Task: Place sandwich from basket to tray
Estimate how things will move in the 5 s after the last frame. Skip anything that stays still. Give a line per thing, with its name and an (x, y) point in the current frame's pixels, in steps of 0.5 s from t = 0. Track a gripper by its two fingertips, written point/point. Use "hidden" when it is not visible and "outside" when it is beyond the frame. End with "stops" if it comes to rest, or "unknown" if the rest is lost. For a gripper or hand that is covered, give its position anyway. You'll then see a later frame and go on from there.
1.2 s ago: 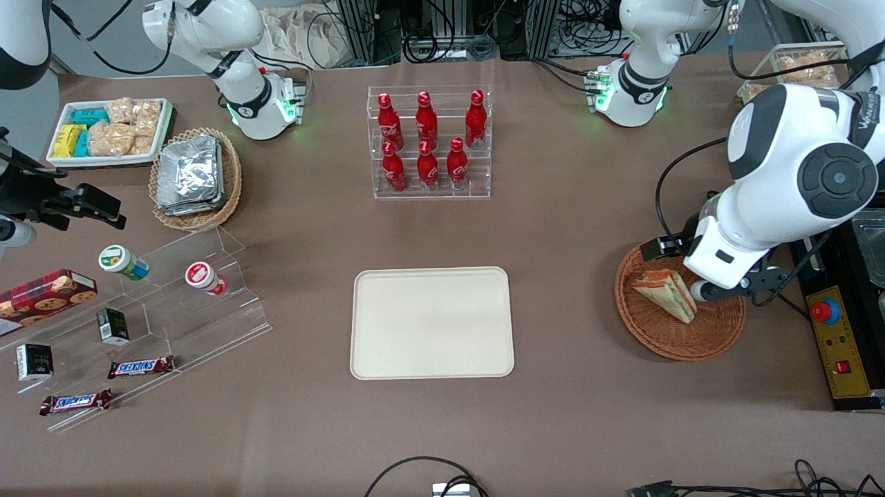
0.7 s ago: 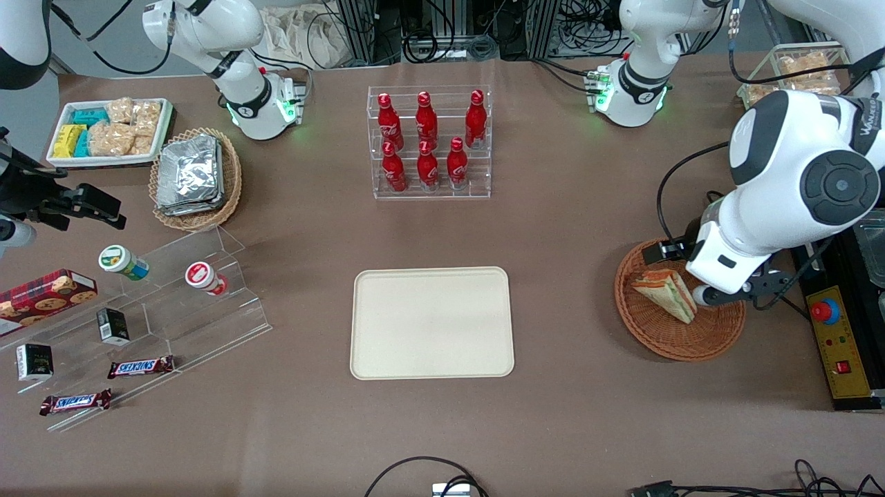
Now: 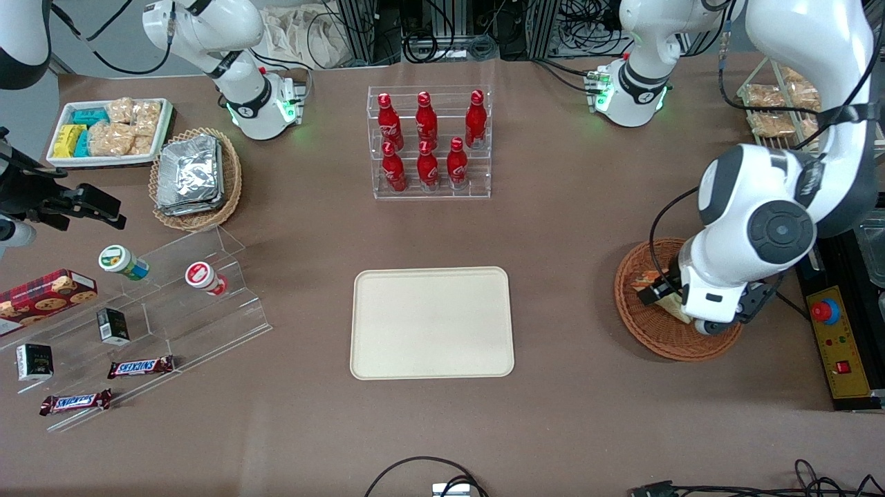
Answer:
triangular sandwich: (666, 294) (666, 294) (666, 294) (666, 294) (666, 294) (666, 294) (671, 297) (677, 300) (641, 302) (563, 306) (504, 313)
gripper: (648, 294)/(685, 269) (655, 308)/(685, 283) (656, 311)/(682, 286) (664, 309)/(675, 298) (662, 305)/(688, 280) (660, 295)/(688, 270) (657, 291)/(675, 274) (674, 295)/(686, 288) (657, 280)/(667, 278) (539, 271)/(548, 272) (495, 298)/(503, 298)

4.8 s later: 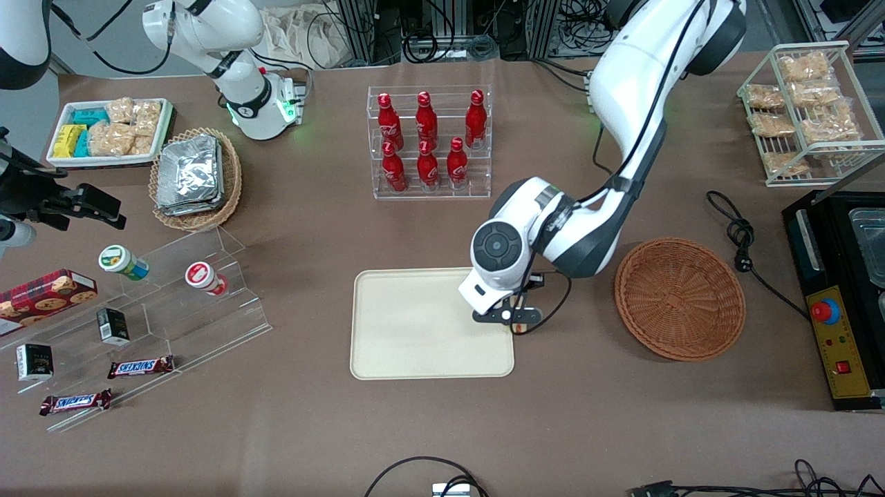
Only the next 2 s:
triangular sandwich: (517, 308) (490, 319) stops
gripper: (510, 286)/(518, 286) (489, 305)/(497, 306) (488, 306)/(496, 306) (475, 305)/(508, 305) (486, 277)/(526, 276)

